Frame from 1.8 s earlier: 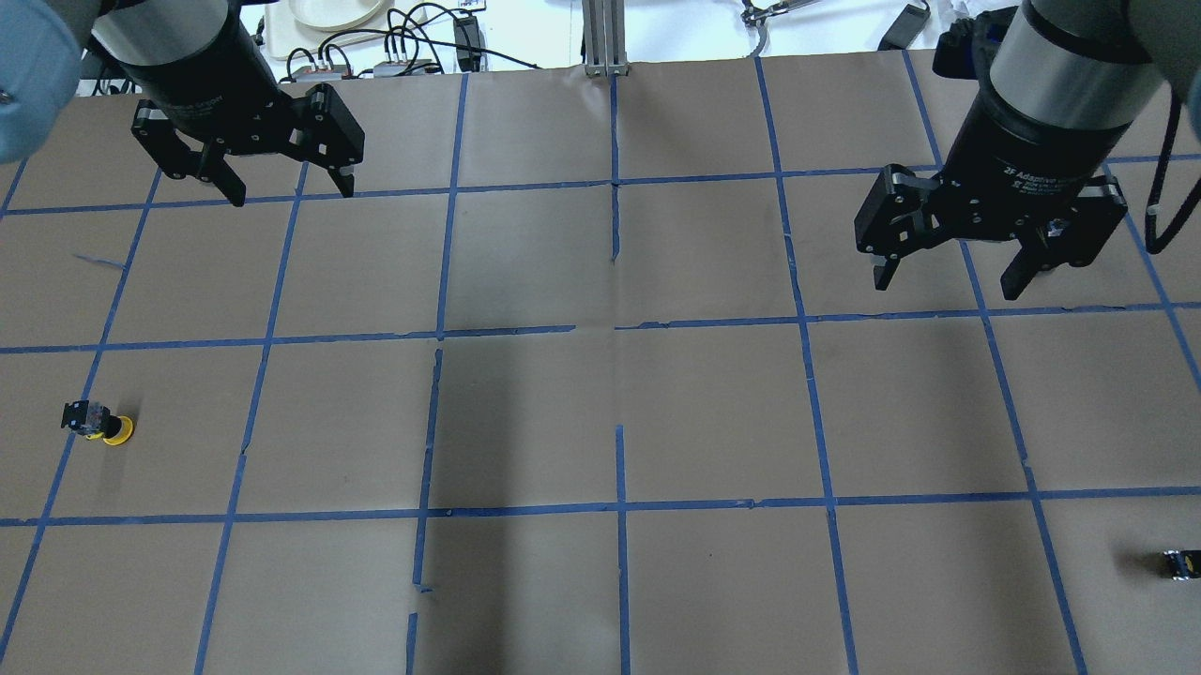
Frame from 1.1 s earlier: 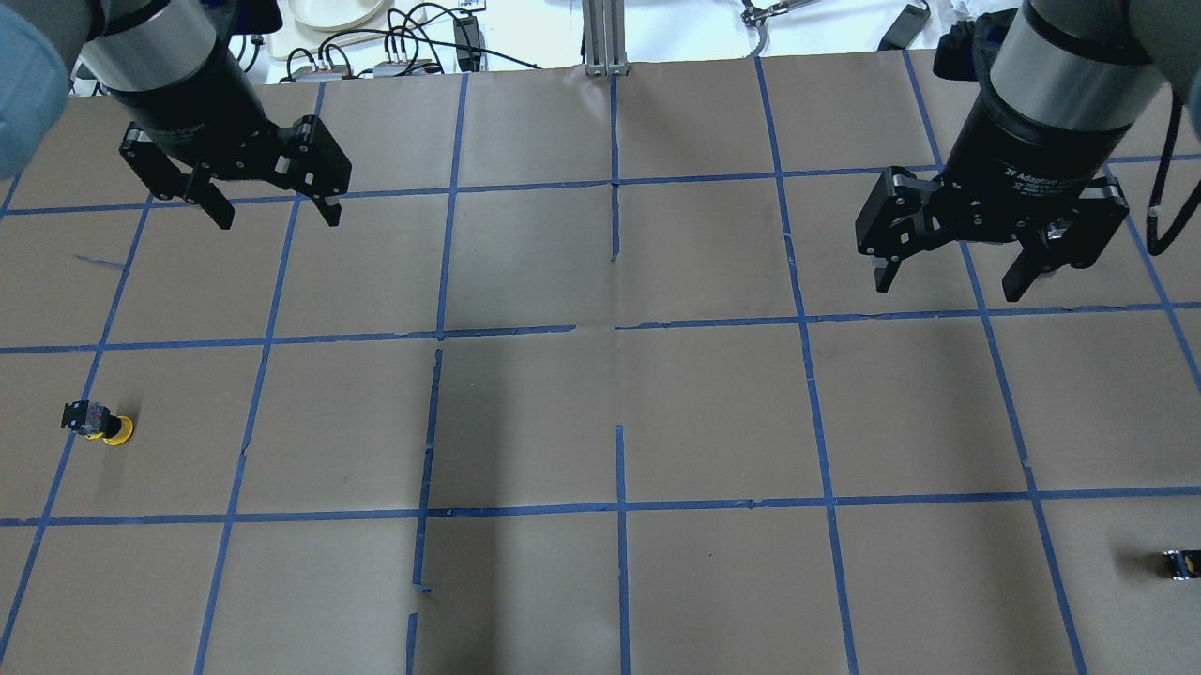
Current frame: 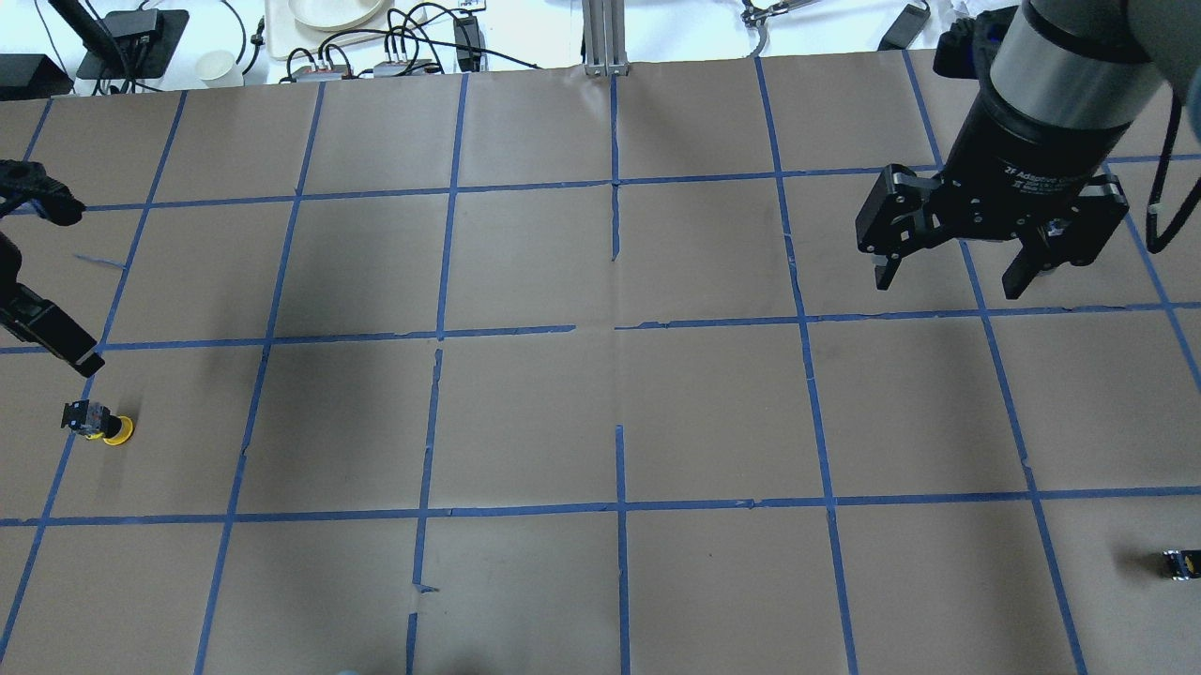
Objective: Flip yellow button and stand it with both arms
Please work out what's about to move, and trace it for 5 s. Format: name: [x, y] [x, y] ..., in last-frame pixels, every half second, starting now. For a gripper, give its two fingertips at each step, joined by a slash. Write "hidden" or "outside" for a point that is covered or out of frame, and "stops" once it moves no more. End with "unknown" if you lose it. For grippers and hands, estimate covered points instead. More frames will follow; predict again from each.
yellow push button: [98, 422] [98, 422] [98, 422] [98, 422] [98, 422] [98, 422] [101, 418] [134, 385] [243, 321] [370, 234] [486, 154]
robot's left gripper: [33, 335]/[93, 368] [34, 373]/[70, 426] [69, 392]/[80, 454] [76, 388]/[72, 455] [77, 383]/[70, 448] [87, 389]/[81, 446] [89, 401]/[86, 431] [106, 370]/[108, 398] [222, 308]/[230, 331] [363, 223]/[377, 229] [487, 156]/[497, 133]
robot's right gripper: [886, 281]/[1002, 290] [884, 280]/[1000, 288] [885, 280]/[1001, 288] [886, 284]/[1002, 292] [886, 282]/[1003, 290] [883, 280]/[999, 288] [882, 283]/[998, 292] [872, 309]/[984, 324] [822, 256]/[922, 306] [748, 175]/[809, 262] [720, 99]/[756, 205]

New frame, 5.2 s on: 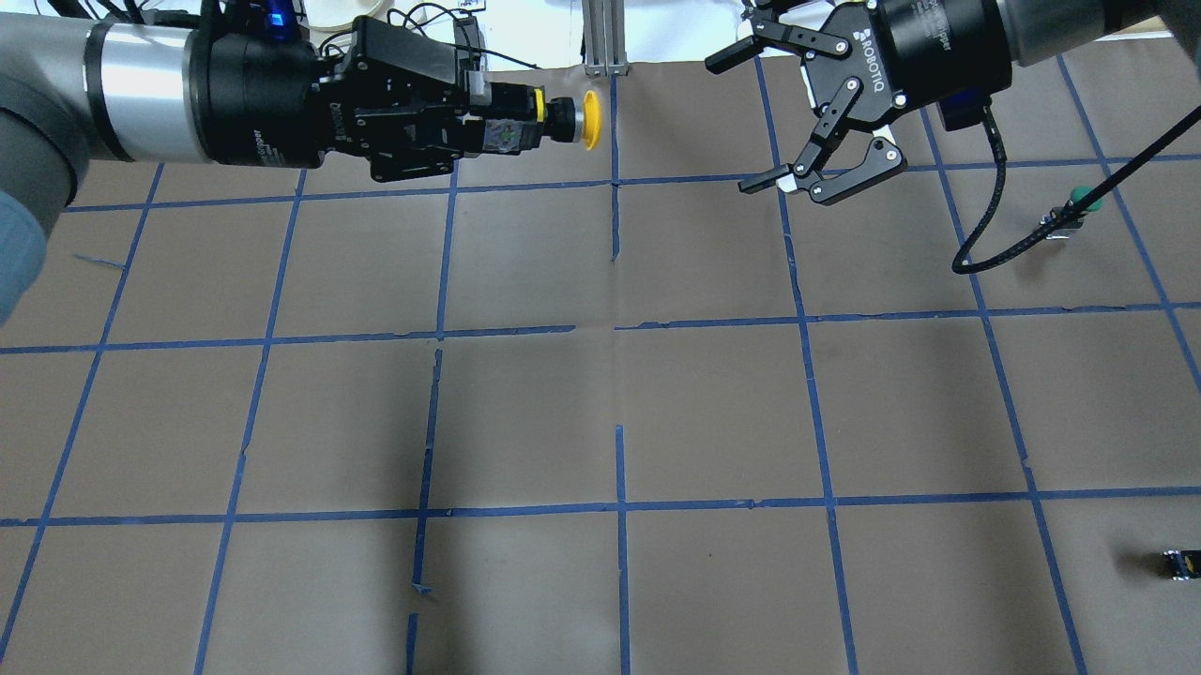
yellow push button: [540, 118] [577, 59] [583, 42] [584, 39] [584, 39] [584, 40] [584, 41] [582, 40] [664, 93] [796, 179] [923, 261]
robot's left gripper: [535, 136]/[543, 102] [574, 88]/[576, 39] [578, 71]/[577, 17] [577, 69]/[577, 16] [577, 70]/[577, 17] [577, 69]/[577, 16] [577, 70]/[577, 18] [560, 99]/outside [544, 133]/[560, 29] [465, 225]/[520, 171] [354, 250]/[442, 245]
robot's right gripper: [709, 76]/[740, 187] [691, 27]/[715, 151] outside/[681, 135] outside/[659, 118] outside/[646, 118] [621, 1]/[632, 103] [616, 21]/[623, 85] [617, 21]/[624, 84] outside/[678, 59] [811, 87]/[823, 137] [926, 226]/[955, 261]

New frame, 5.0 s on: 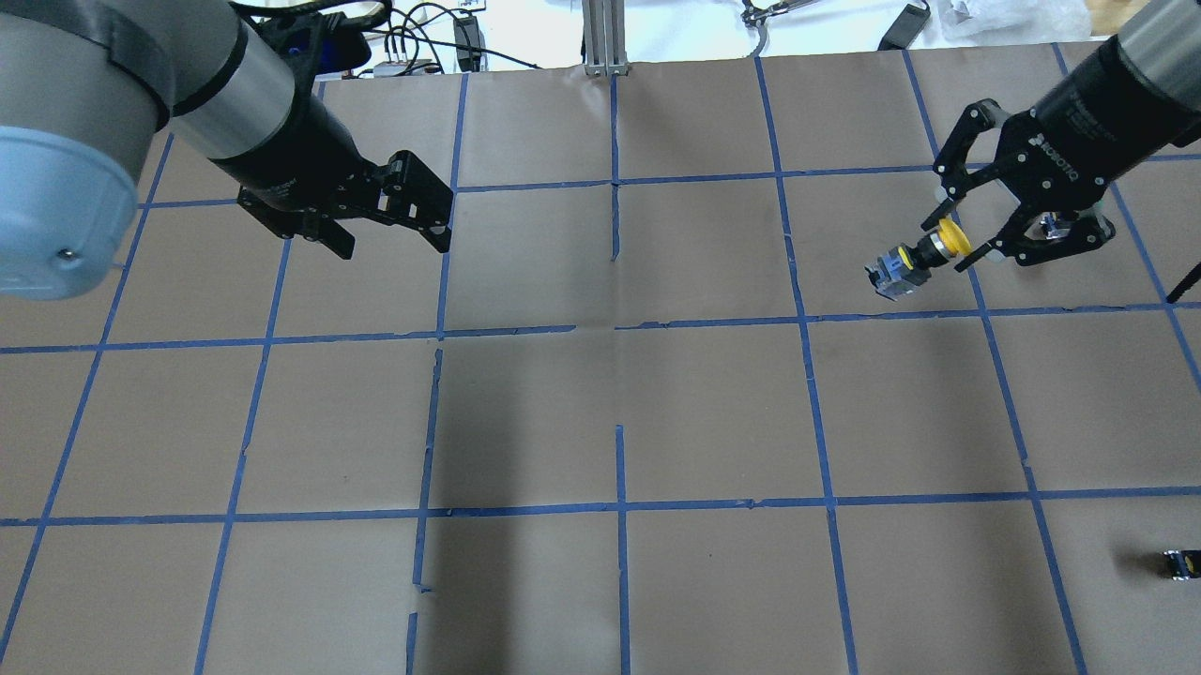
yellow push button: [918, 259] [987, 282] [1056, 306] [1125, 329] [1127, 344] [1120, 359] [1119, 371] stops
robot's left gripper: [361, 251]/[447, 243] [302, 233]/[395, 247] [269, 238]/[360, 241] [272, 244]/[362, 246] [268, 242]/[360, 245] [270, 243]/[362, 247] [269, 240]/[361, 245] [268, 238]/[360, 242] [260, 238]/[354, 242] stops
robot's right gripper: [916, 218]/[945, 254] [1058, 296]/[1094, 324] [1108, 307]/[1141, 330] [1132, 303]/[1163, 325] [1130, 310]/[1160, 332] [1120, 326]/[1150, 348] [1117, 333]/[1150, 357] [1127, 326]/[1191, 368] [1128, 306]/outside [1058, 245]/[1146, 288] [940, 223]/[1036, 261]

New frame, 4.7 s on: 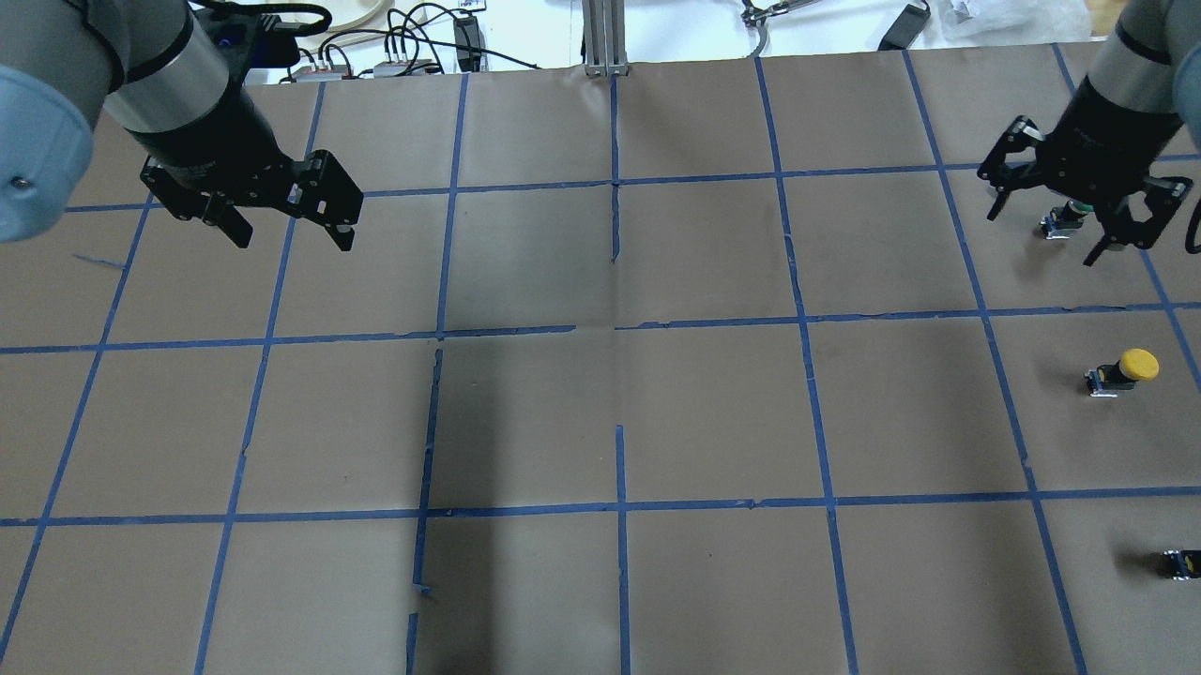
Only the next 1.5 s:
robot's right gripper: [1008, 219]/[1096, 261] [911, 234]/[1012, 267] [855, 270]/[960, 276] [842, 297]/[946, 299]

